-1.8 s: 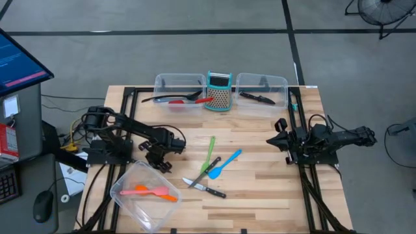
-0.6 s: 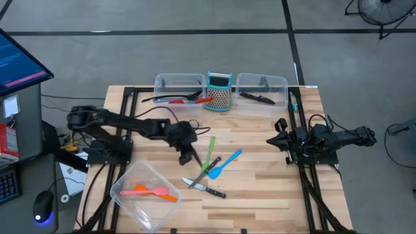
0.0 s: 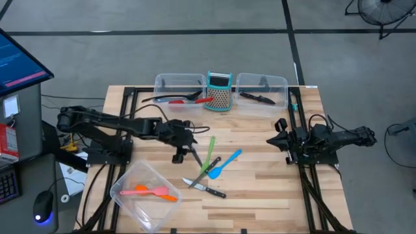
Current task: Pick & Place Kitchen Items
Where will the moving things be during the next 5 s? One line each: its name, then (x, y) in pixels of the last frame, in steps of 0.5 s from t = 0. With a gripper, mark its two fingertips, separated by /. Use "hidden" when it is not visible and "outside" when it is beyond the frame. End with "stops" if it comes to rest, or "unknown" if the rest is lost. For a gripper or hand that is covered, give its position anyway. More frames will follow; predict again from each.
green spatula: (209, 156) (209, 156) (209, 156) (209, 156) (211, 153) (218, 153) (222, 154) stops
slim black-handled knife: (205, 172) (205, 172) (205, 172) (205, 172) (209, 169) (219, 170) (224, 170) stops
black-handled steak knife: (193, 151) (193, 151) (193, 152) (192, 152) (192, 152) (194, 161) (195, 168) (194, 172) stops
robot's left gripper: (197, 143)/(196, 151) (195, 145)/(192, 153) (193, 145)/(191, 152) (192, 149)/(189, 155) (191, 151)/(190, 153) (193, 147)/(193, 148) (196, 138)/(196, 138) (194, 142)/(194, 142) (191, 155)/(191, 155) (175, 160)/(175, 160) (148, 152)/(148, 152)
robot's right gripper: (266, 141)/(266, 141) (266, 141)/(266, 141) (266, 141)/(266, 141) (266, 141)/(266, 141) (266, 141)/(266, 141) (266, 141)/(266, 141) (266, 141)/(266, 141) (266, 141)/(266, 141) (269, 139)/(269, 139) (278, 122)/(278, 122) (262, 125)/(262, 125)

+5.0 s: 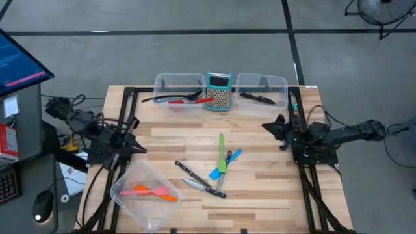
green spatula: (222, 154) (222, 154) (222, 154) (221, 154) (222, 154) (216, 146) (201, 149) (190, 151) (189, 150) (187, 150) (165, 164)
slim black-handled knife: (224, 170) (224, 170) (224, 170) (225, 171) (230, 171) (235, 170) stops
robot's left gripper: (148, 152)/(148, 152) (147, 152)/(147, 152) (147, 152)/(147, 152) (146, 151)/(146, 151) (147, 152)/(146, 152) (155, 145)/(154, 146) (175, 147)/(171, 160) (189, 142)/(183, 157) (196, 150)/(192, 159) (195, 153)/(195, 153) (171, 162)/(171, 162)
robot's right gripper: (262, 125)/(262, 125) (234, 133)/(234, 133) (220, 146)/(225, 142) (217, 151)/(224, 147) (218, 153)/(219, 153) (212, 143)/(212, 143) (198, 144)/(198, 144) (190, 152)/(191, 152) (190, 151)/(190, 151) (190, 153)/(190, 151) (206, 172)/(210, 154)

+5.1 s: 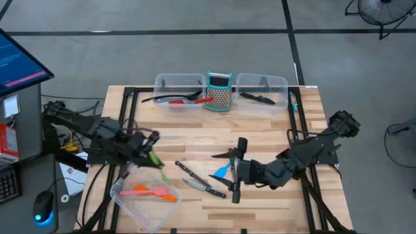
green spatula: (160, 168) (157, 175) (155, 182) (154, 186) (156, 186) stops
slim black-handled knife: (234, 170) (234, 170) (234, 170) (234, 170) (234, 170) (233, 170) (234, 163) (237, 144) (244, 117) (260, 89) (260, 91)
robot's left gripper: (163, 168)/(163, 168) (152, 186)/(152, 186) (149, 189)/(149, 189) (150, 187)/(149, 189) (155, 183)/(152, 192) (157, 173)/(153, 183) (158, 167)/(154, 177) (159, 164)/(156, 174) (161, 158)/(158, 170) stops
robot's right gripper: (209, 174)/(212, 156) (210, 171)/(214, 155) (218, 162)/(225, 152) (218, 164)/(226, 156) (230, 161)/(239, 154) (227, 161)/(236, 154) (229, 160)/(231, 158) (225, 153)/(227, 151) (234, 106)/(237, 104) (252, 71)/(255, 69) (251, 82)/(253, 81)

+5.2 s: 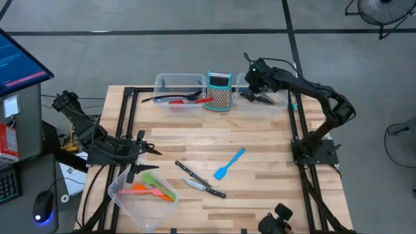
blue spatula: (228, 164) (228, 164) (228, 164) (228, 164) (228, 164) (228, 162) (226, 157) (222, 151) stops
slim black-handled knife: (258, 94) (257, 100) (255, 107) stops
robot's left gripper: (162, 155)/(159, 166) (162, 154)/(160, 166) (162, 154)/(160, 166) (162, 154)/(160, 166) (162, 154)/(160, 166) (162, 154)/(160, 165) (162, 154)/(160, 166) (162, 154)/(160, 165) (189, 146)/(190, 158) (212, 146)/(213, 160) (213, 148)/(215, 161)
robot's right gripper: (251, 86)/(252, 84) (250, 92)/(252, 89) (243, 98)/(248, 88) (241, 146)/(241, 133) (235, 162)/(232, 150) (238, 160)/(237, 156) (234, 154)/(234, 154) (227, 146)/(227, 146) (228, 148)/(228, 148) (231, 156)/(231, 156) (231, 157)/(231, 157)

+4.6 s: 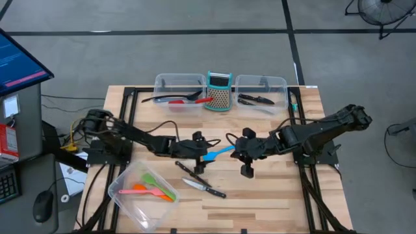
blue spatula: (221, 151) (221, 151) (222, 152) (222, 152) (223, 152) (223, 152) (223, 152) (219, 149) (210, 140) (194, 138) (142, 159)
robot's left gripper: (214, 146)/(215, 159) (213, 149)/(214, 161) (211, 152)/(212, 155) (212, 153)/(212, 153) (215, 155)/(215, 157) (209, 148)/(210, 160) (207, 154)/(208, 159) (207, 153)/(207, 155) (203, 146)/(204, 148) (183, 142)/(183, 145) (134, 162)/(132, 164)
robot's right gripper: (231, 156)/(231, 156) (231, 157)/(231, 157) (231, 157)/(231, 157) (230, 159)/(230, 159) (231, 163)/(231, 163) (231, 165)/(231, 165) (231, 165)/(231, 165) (231, 165)/(231, 165) (231, 169)/(231, 169) (234, 179)/(234, 179) (232, 176)/(232, 176)

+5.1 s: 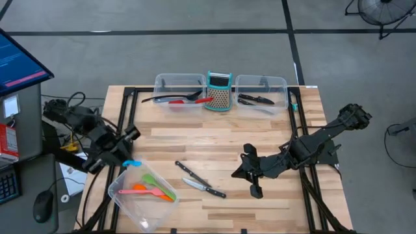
blue spatula: (132, 163) (157, 175) (159, 195) (147, 194) (149, 190) stops
robot's left gripper: (133, 164)/(130, 166) (148, 173)/(145, 175) (141, 191)/(139, 193) (128, 191)/(126, 194) (132, 188)/(131, 190) (133, 188)/(132, 191) (135, 183)/(133, 195) (141, 179)/(140, 193) (145, 176)/(145, 190) stops
robot's right gripper: (232, 176)/(232, 176) (232, 176)/(232, 176) (232, 176)/(232, 176) (231, 172)/(231, 172) (231, 172)/(231, 171) (230, 171)/(230, 170) (228, 165)/(229, 158) (220, 183)/(221, 173) (217, 194)/(217, 183) (218, 198)/(218, 189) (221, 191)/(221, 188)

